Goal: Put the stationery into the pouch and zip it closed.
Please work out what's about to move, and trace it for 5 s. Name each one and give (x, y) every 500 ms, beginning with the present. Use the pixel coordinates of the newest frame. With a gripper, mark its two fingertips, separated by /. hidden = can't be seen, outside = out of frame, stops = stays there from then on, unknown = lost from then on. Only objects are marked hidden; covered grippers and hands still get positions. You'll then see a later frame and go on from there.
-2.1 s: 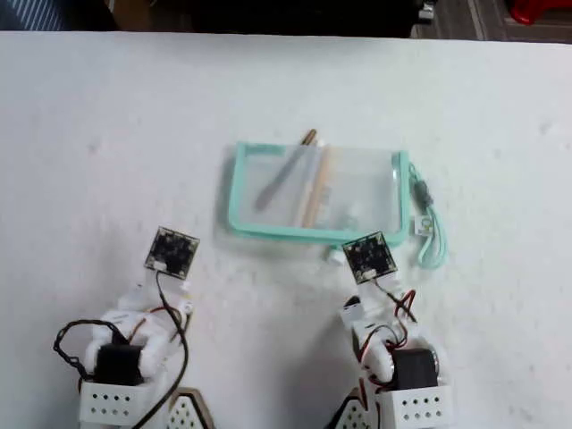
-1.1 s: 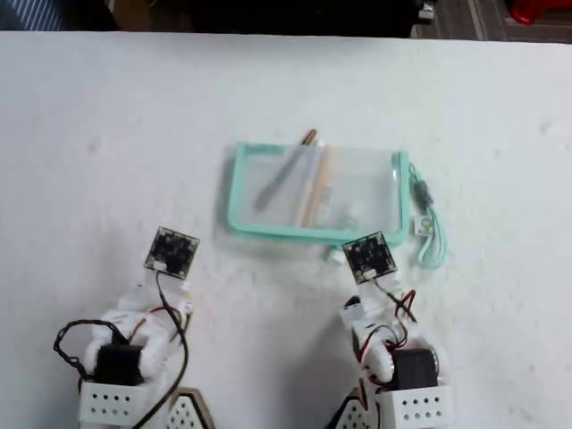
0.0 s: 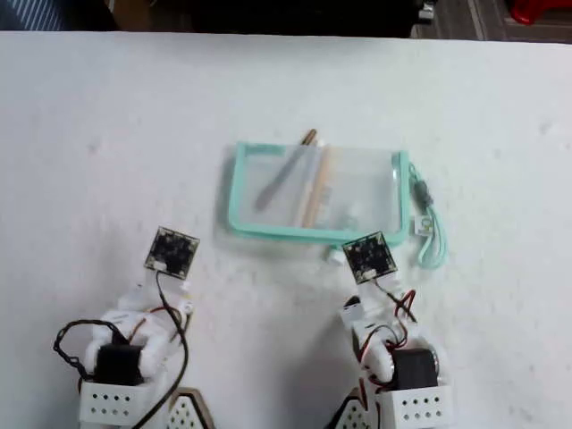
left gripper: (173, 287)/(183, 290) (173, 287)/(183, 290) (173, 287)/(183, 290) (173, 287)/(183, 290) (173, 287)/(183, 290) (173, 287)/(183, 290) (173, 287)/(183, 290) (173, 267)/(183, 271) (166, 222)/(176, 226) (170, 202)/(180, 205) (190, 211)/(204, 217)
right gripper: (358, 284)/(368, 282) (358, 284)/(368, 282) (358, 284)/(368, 282) (358, 284)/(368, 282) (358, 284)/(368, 282) (358, 284)/(368, 282) (359, 273)/(369, 270) (360, 254)/(369, 252) (374, 252)/(384, 250) (396, 256)/(406, 254) (397, 264)/(408, 262)

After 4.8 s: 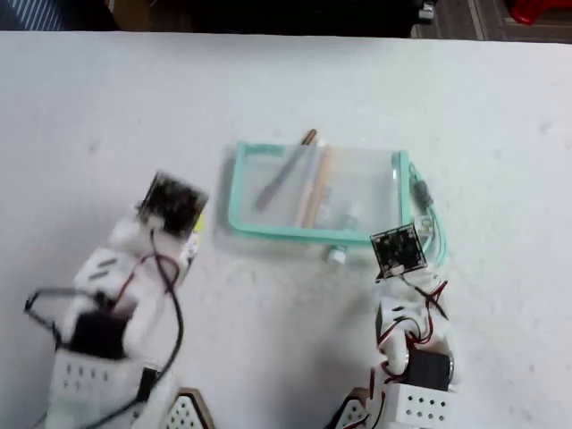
clear pouch with teal zipper: (319, 193) (319, 193) (319, 193) (318, 192) (317, 189) (304, 189) (305, 166) (275, 181) (261, 192) (255, 219) (231, 225)
left gripper: (189, 206)/(199, 210) (192, 219)/(212, 228) (185, 212)/(225, 223) (185, 212)/(225, 223) (185, 212)/(225, 223) (185, 212)/(226, 223) (189, 212)/(230, 224) (211, 219)/(253, 241) (240, 237)/(283, 264) (268, 258)/(307, 288) (207, 263)/(249, 299)
right gripper: (396, 259)/(406, 257) (399, 272)/(412, 270) (418, 223)/(440, 222) (415, 199)/(438, 199) (412, 186)/(427, 187) (402, 170)/(413, 170) (395, 120)/(406, 120) (313, 137)/(323, 131) (277, 145)/(287, 138) (230, 179)/(240, 172) (246, 178)/(256, 171)

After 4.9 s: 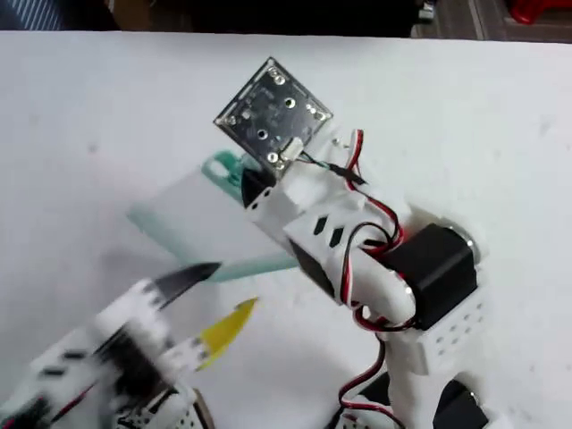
clear pouch with teal zipper: (228, 222) (241, 240) (223, 266) (261, 285) (260, 251) (242, 234) (229, 223) (225, 222) (224, 219) (224, 217) (166, 198)
left gripper: (222, 264)/(257, 298) (147, 262)/(214, 300) (149, 265)/(208, 306) (203, 258)/(236, 327) (205, 237)/(229, 272) (200, 228)/(237, 253) (199, 221)/(232, 235) (202, 219)/(219, 224) (203, 220)/(220, 224) (203, 221)/(220, 224) (139, 198)/(157, 195)
right gripper: (246, 165)/(256, 158) (245, 230)/(255, 223) (245, 285)/(249, 278) (237, 303)/(244, 306) (244, 256)/(252, 258) (244, 199)/(252, 195) (244, 164)/(252, 157) (248, 155)/(257, 148) (270, 136)/(278, 130) (282, 128)/(297, 120) (299, 181)/(355, 135)

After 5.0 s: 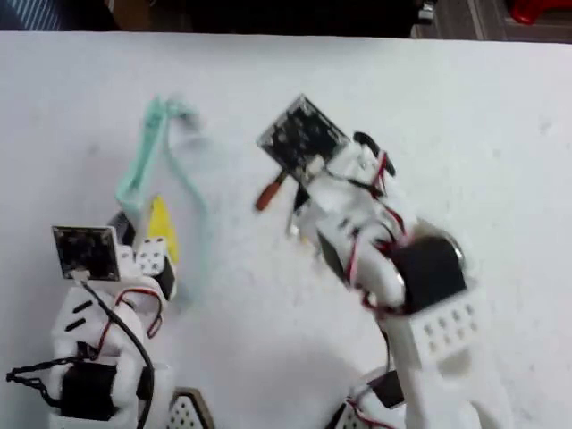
clear pouch with teal zipper: (166, 198) (170, 199) (172, 200) (172, 200) (172, 201) (173, 201) (185, 205) (202, 209) (214, 213) stops
dark pen with red cap: (285, 171) (285, 171) (285, 171) (285, 171) (284, 171) (285, 172) (274, 146) (258, 115) (240, 92) (212, 106) (185, 120)
left gripper: (139, 198)/(157, 195) (144, 199)/(163, 197) (146, 199)/(164, 198) (146, 200)/(164, 199) (146, 199)/(164, 199) (146, 199)/(164, 198) (159, 204)/(183, 206) (175, 210)/(205, 216) (189, 214)/(223, 223) stops
right gripper: (299, 181)/(355, 135) (285, 157)/(327, 139) (280, 159)/(313, 151) (283, 154)/(312, 151) (286, 156)/(308, 157) (289, 158)/(302, 160) (273, 122)/(285, 123) (252, 76)/(266, 75) (230, 44)/(245, 41) (199, 66)/(214, 61) (169, 88)/(184, 80)

